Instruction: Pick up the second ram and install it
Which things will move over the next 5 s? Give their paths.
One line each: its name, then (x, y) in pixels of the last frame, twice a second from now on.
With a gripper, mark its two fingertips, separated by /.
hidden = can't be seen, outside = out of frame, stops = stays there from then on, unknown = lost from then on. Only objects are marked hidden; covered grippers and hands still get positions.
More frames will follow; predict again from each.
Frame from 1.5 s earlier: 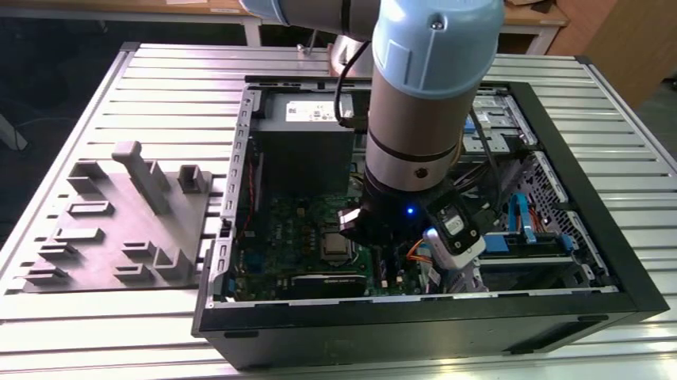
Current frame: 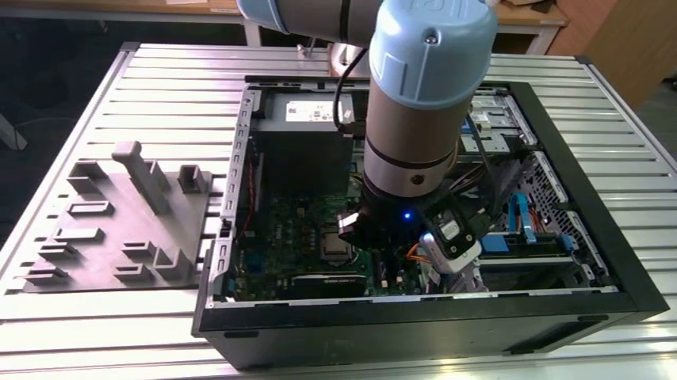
gripper: (385, 259)/(385, 259) (385, 259)/(385, 259) (384, 260)/(384, 260) (384, 261)/(384, 261) (384, 261)/(384, 261) (384, 261)/(384, 261) (385, 259)/(385, 259) (386, 255)/(386, 255) (386, 254)/(386, 254) (386, 251)/(386, 251) (385, 244)/(385, 244)

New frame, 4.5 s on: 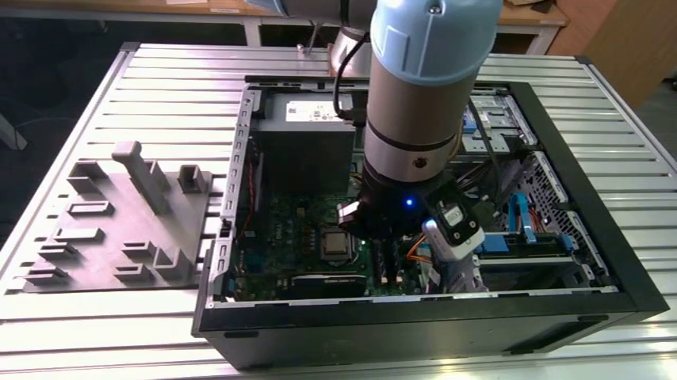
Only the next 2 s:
gripper: (386, 251)/(386, 251) (385, 244)/(385, 244) (384, 237)/(384, 237) stops

